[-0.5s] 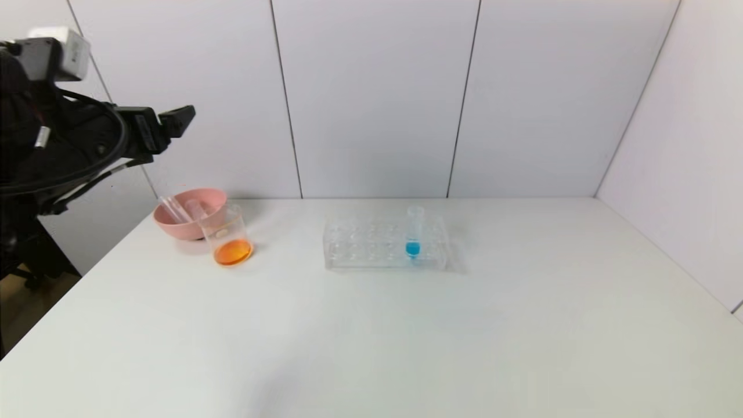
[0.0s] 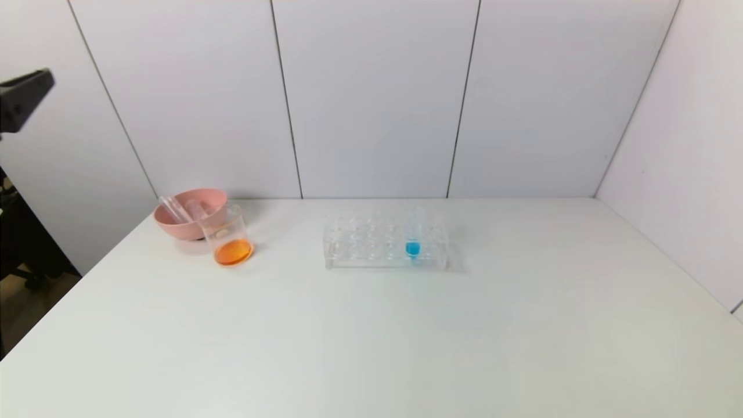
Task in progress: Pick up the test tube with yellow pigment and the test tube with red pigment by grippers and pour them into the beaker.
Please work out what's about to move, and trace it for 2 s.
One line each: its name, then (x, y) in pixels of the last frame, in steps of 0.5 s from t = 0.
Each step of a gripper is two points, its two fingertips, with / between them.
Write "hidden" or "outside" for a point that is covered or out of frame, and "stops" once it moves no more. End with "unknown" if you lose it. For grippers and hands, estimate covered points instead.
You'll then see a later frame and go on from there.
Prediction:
robot's left gripper: outside/(49, 75) outside outside outside outside

